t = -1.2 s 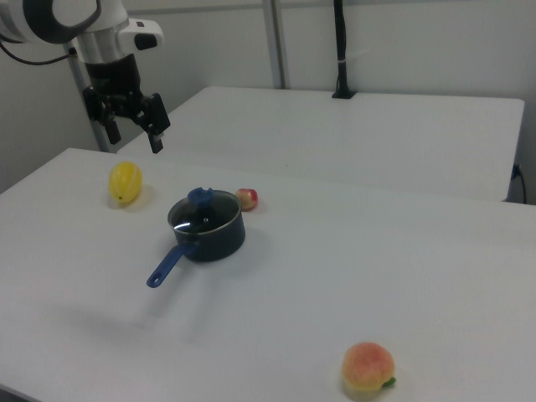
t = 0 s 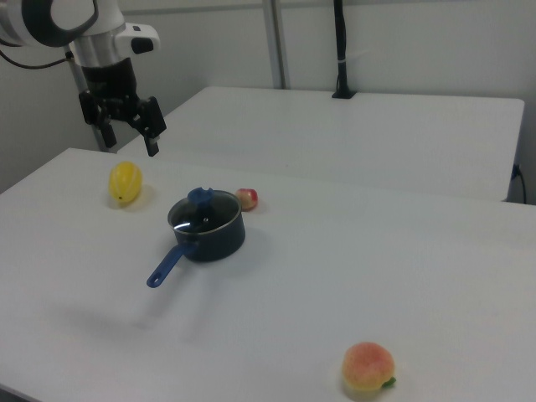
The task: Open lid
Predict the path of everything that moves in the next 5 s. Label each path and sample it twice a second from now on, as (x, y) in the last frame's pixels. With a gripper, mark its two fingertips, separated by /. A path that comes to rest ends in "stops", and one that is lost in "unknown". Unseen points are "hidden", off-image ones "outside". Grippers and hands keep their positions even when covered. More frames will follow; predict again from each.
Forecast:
glass lid with blue knob: (204, 210) (204, 210) (204, 210) (204, 210) (204, 210) (203, 208) (201, 203) (199, 198) (193, 193) (180, 189) (173, 232)
gripper: (153, 154)/(114, 147) (163, 154)/(124, 147) (195, 155)/(160, 149) (211, 177)/(180, 169) (215, 192)/(185, 185) (218, 198)/(188, 194) (213, 203)/(192, 201) (212, 202)/(192, 199) (208, 179)/(188, 177) (196, 173)/(172, 173) (190, 207)/(161, 207)

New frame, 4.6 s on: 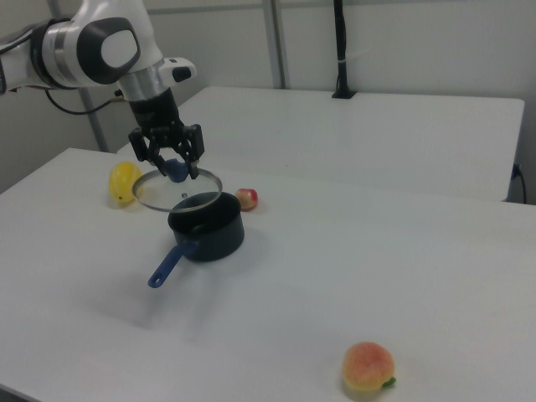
glass lid with blue knob: (177, 188) (171, 245) (178, 292) (203, 326) (204, 327) (205, 327) (208, 328) (213, 329) stops
gripper: (195, 176)/(170, 177) (191, 219)/(162, 219) (202, 282)/(171, 284) (224, 313)/(195, 316) (226, 320)/(200, 322) (218, 317)/(192, 316) (222, 318)/(185, 316) (235, 306)/(197, 302) (209, 225)/(172, 214) (157, 162)/(125, 147) (155, 158)/(120, 146)

